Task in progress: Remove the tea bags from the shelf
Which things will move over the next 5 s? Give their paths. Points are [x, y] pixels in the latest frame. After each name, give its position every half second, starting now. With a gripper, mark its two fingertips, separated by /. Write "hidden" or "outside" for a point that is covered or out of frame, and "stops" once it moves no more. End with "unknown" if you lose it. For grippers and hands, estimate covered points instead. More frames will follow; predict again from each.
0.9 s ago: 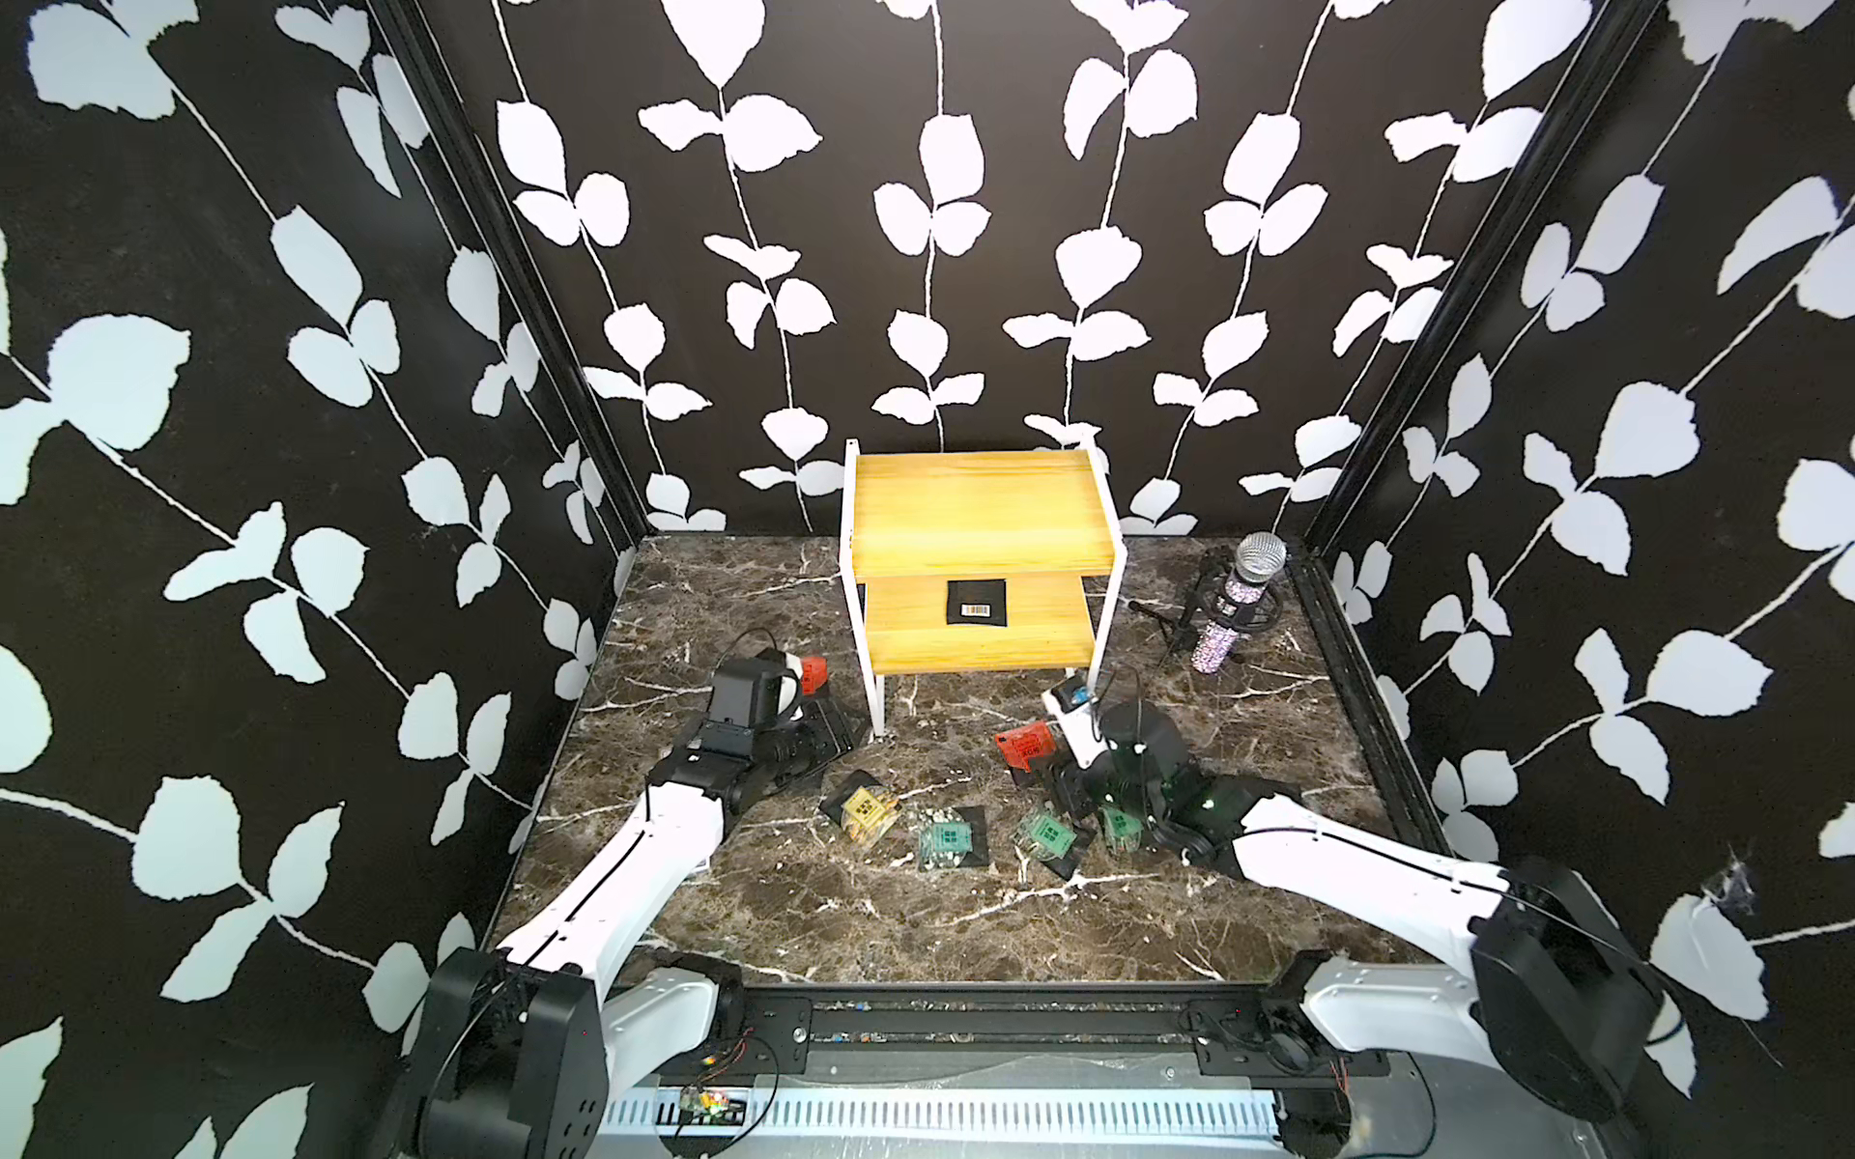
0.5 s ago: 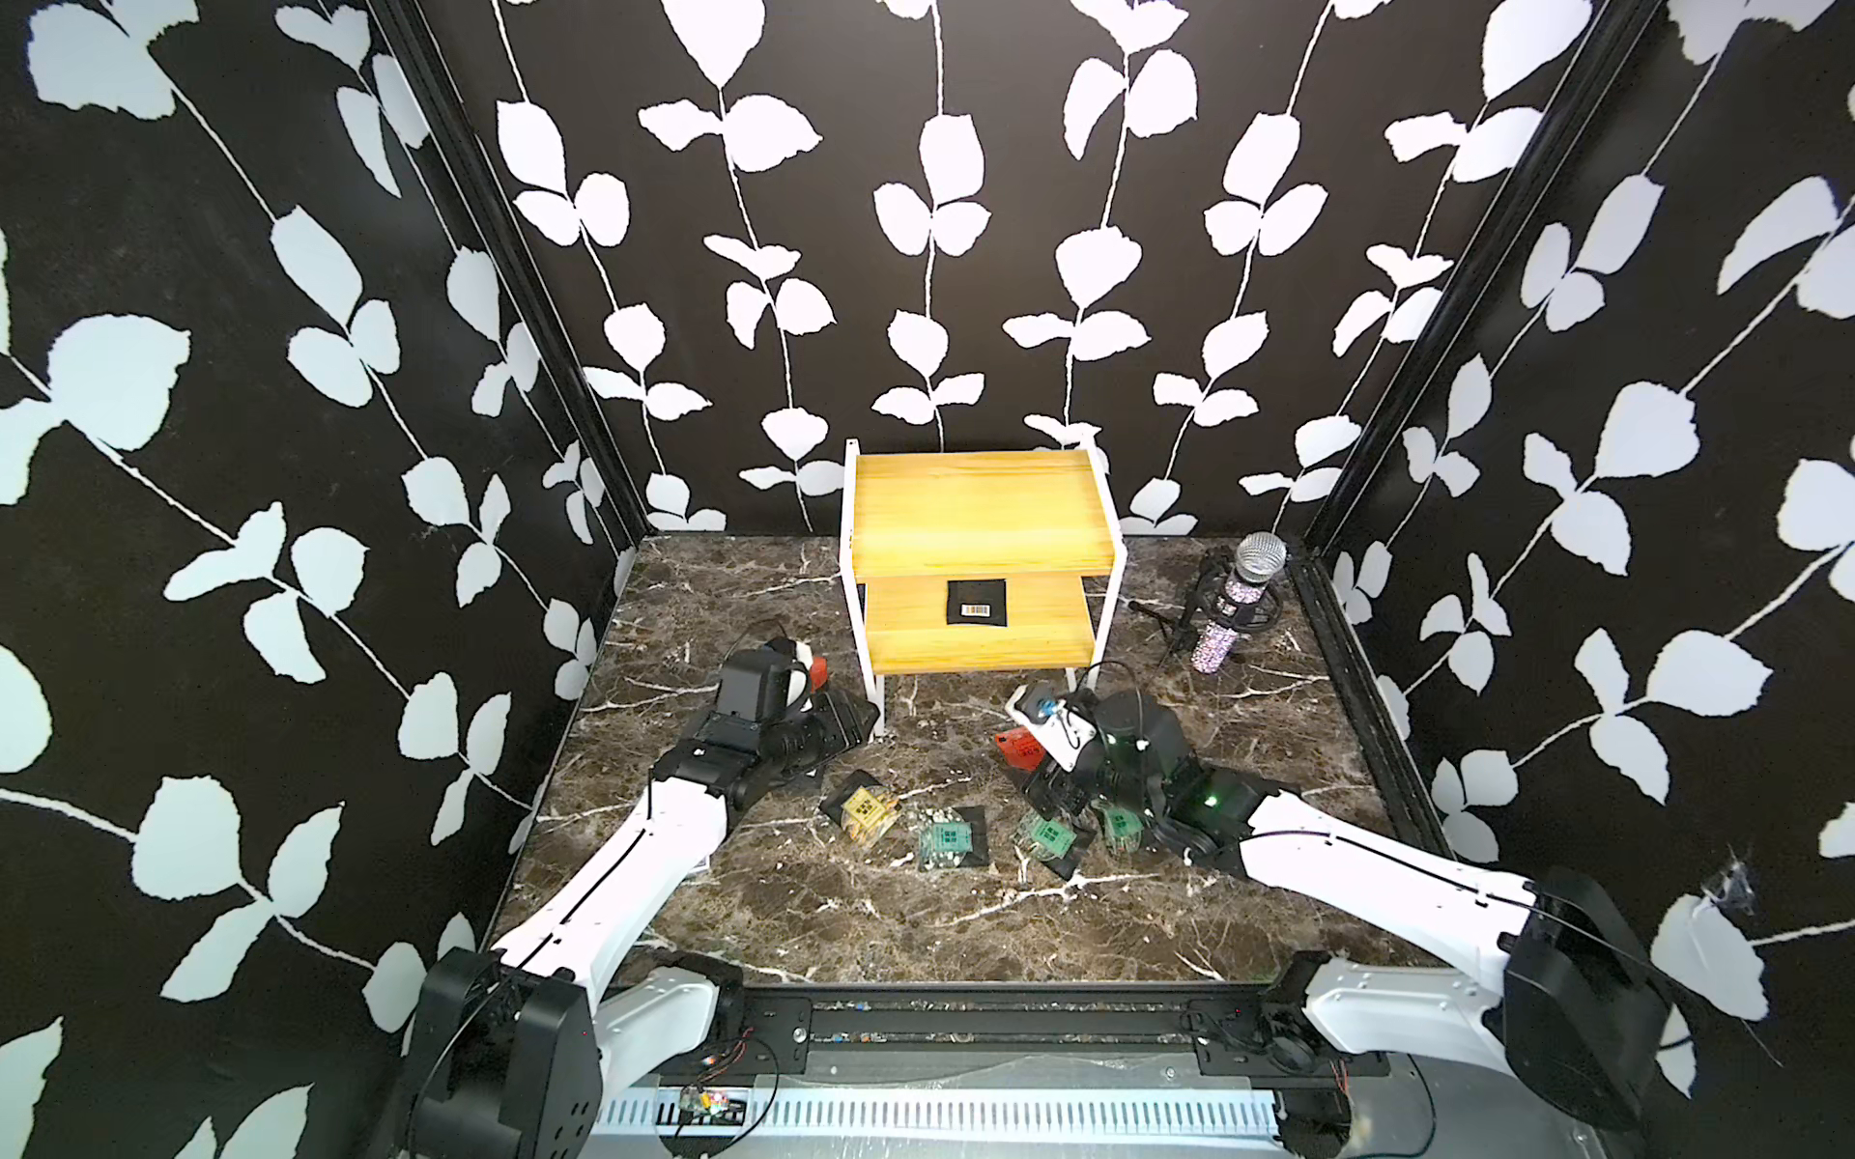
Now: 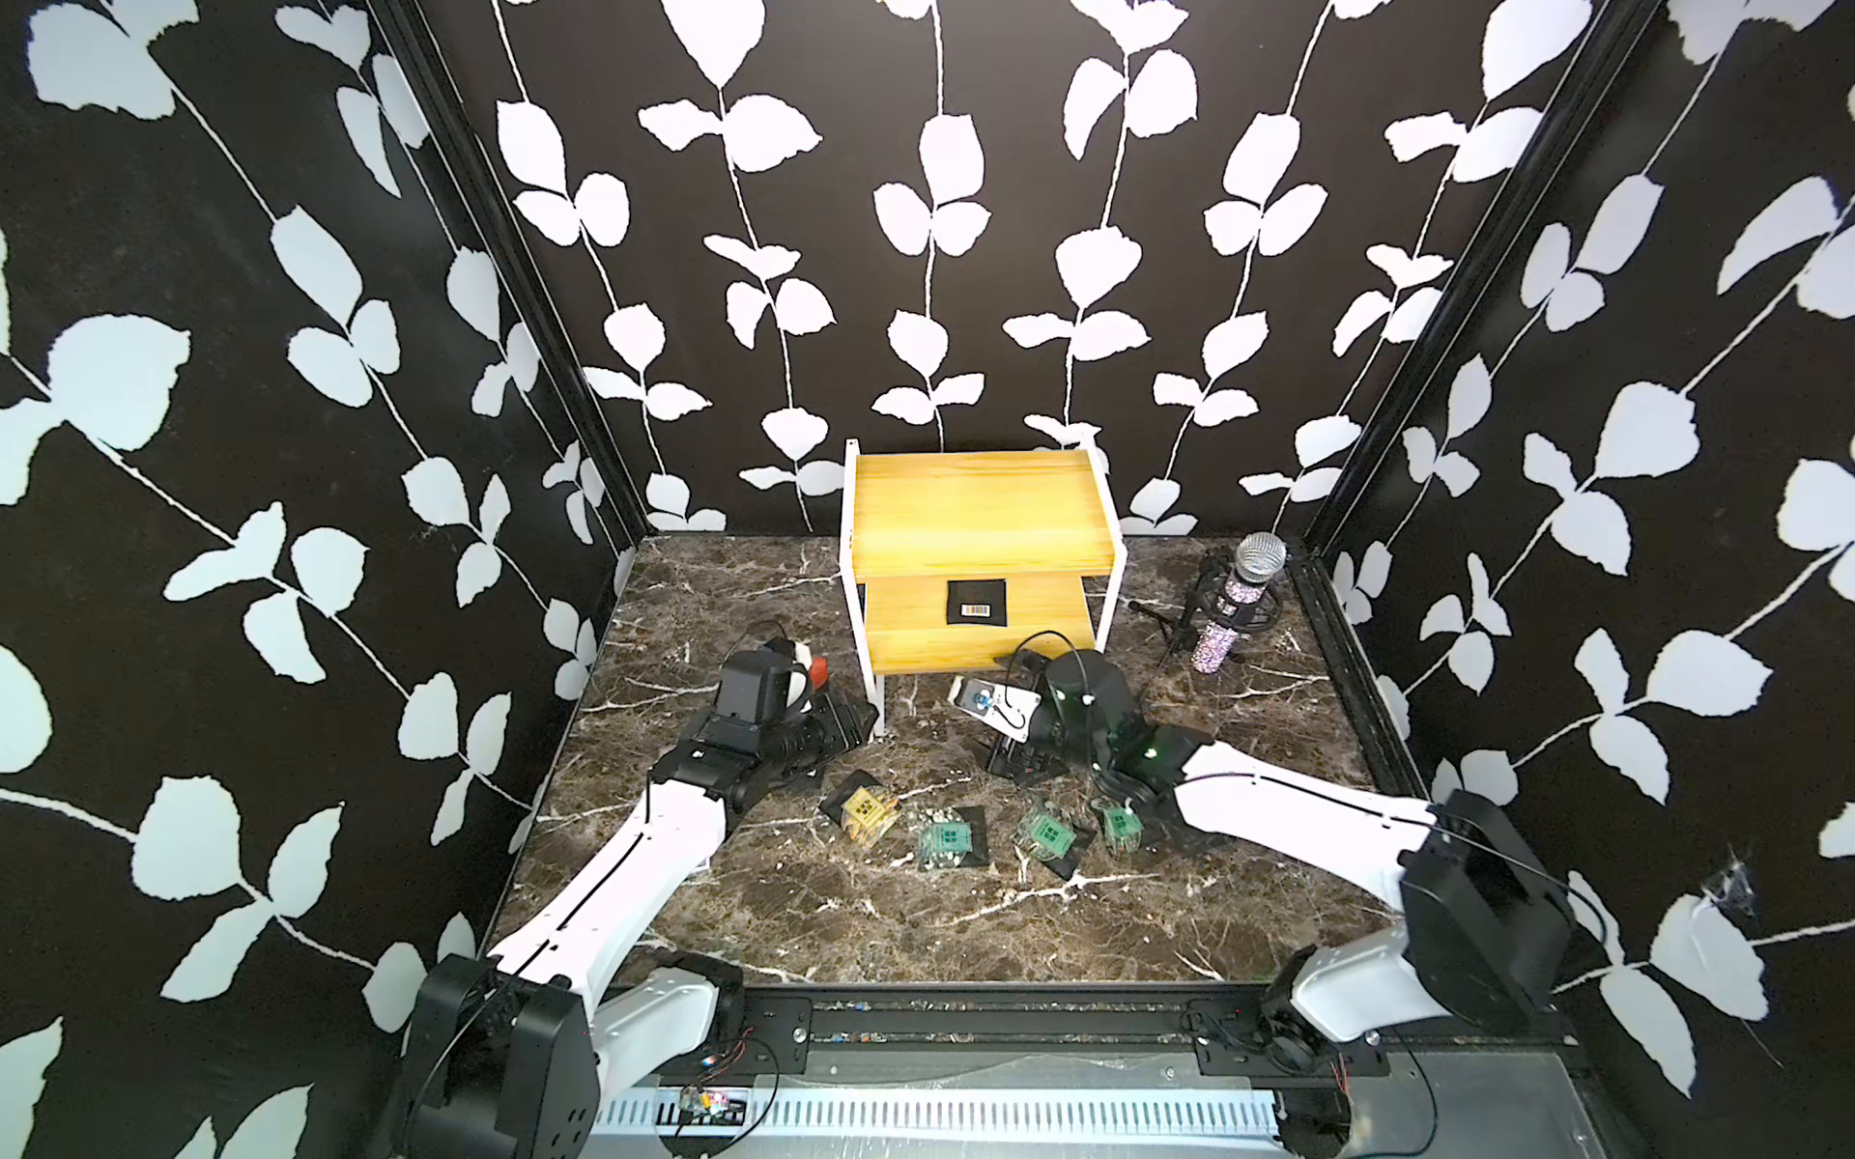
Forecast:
black tea bag with green label: [977, 600] [977, 600] [977, 600] [977, 600] [979, 603] [989, 617] [991, 626] [991, 624] [992, 623] [997, 633] [1016, 647]
robot's right gripper: [966, 738]/[994, 667] [959, 698]/[982, 631] [953, 671]/[978, 606] [946, 668]/[971, 604] [945, 674]/[967, 617] [964, 695]/[983, 648] [965, 703]/[988, 644] [962, 699]/[985, 638] [963, 674]/[976, 642] [980, 670]/[983, 663] [986, 673]/[986, 673]

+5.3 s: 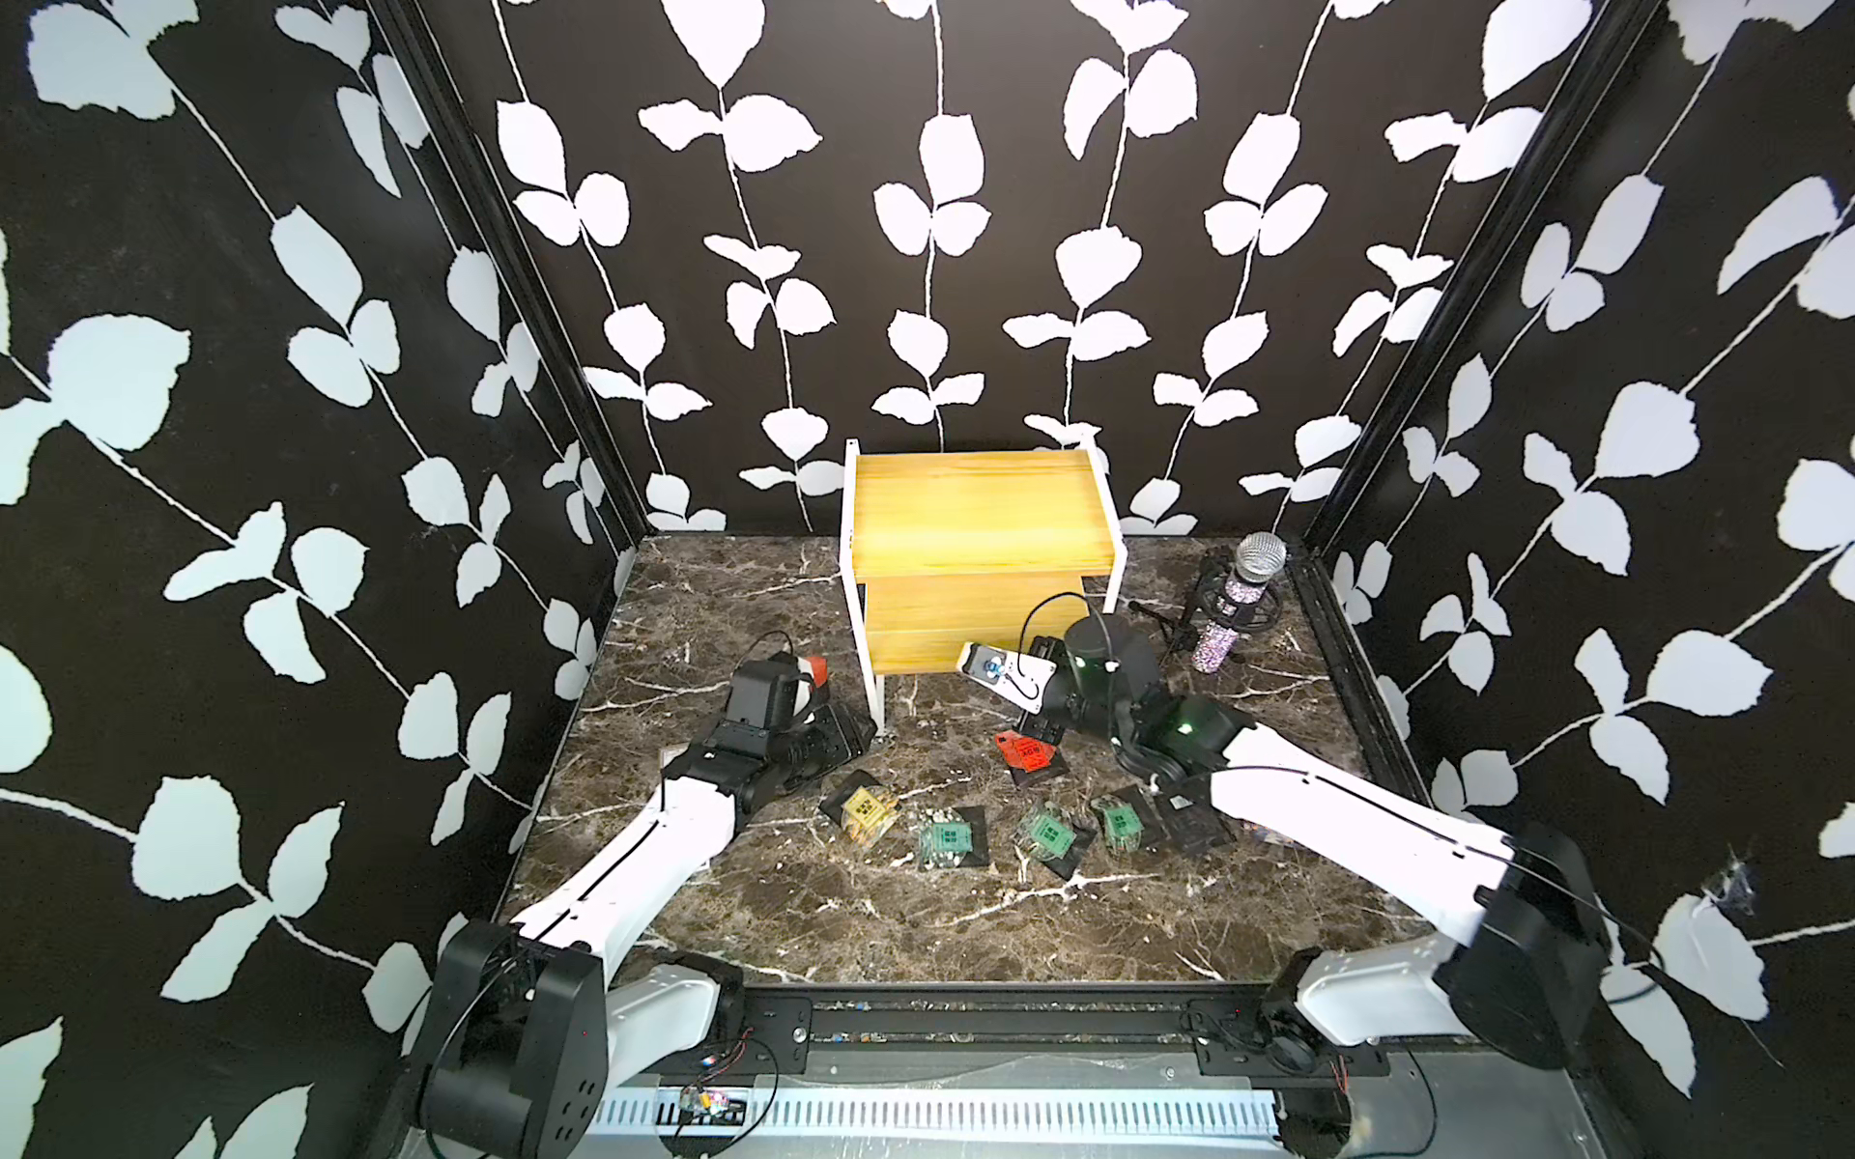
black tea bag with green label: [1043, 661] [1003, 712] [976, 728] [953, 733] stops
robot's left gripper: [847, 743]/[876, 726] [848, 736]/[877, 719] [849, 738]/[878, 722] [847, 741]/[877, 727] [842, 746]/[872, 732] [840, 743]/[870, 730] [840, 743]/[870, 730] [818, 745]/[854, 731] [757, 726]/[828, 708] [743, 686]/[817, 677] [706, 676]/[780, 675]
robot's right gripper: [989, 672]/[989, 672] [994, 697]/[994, 697] [977, 718]/[977, 718] [963, 716]/[963, 716] [959, 712]/[959, 712] [951, 706]/[962, 706] [950, 713]/[973, 713] [969, 721]/[1005, 713] [1051, 697]/[1119, 682] [1183, 659]/[1261, 670] [1215, 667]/[1293, 681]

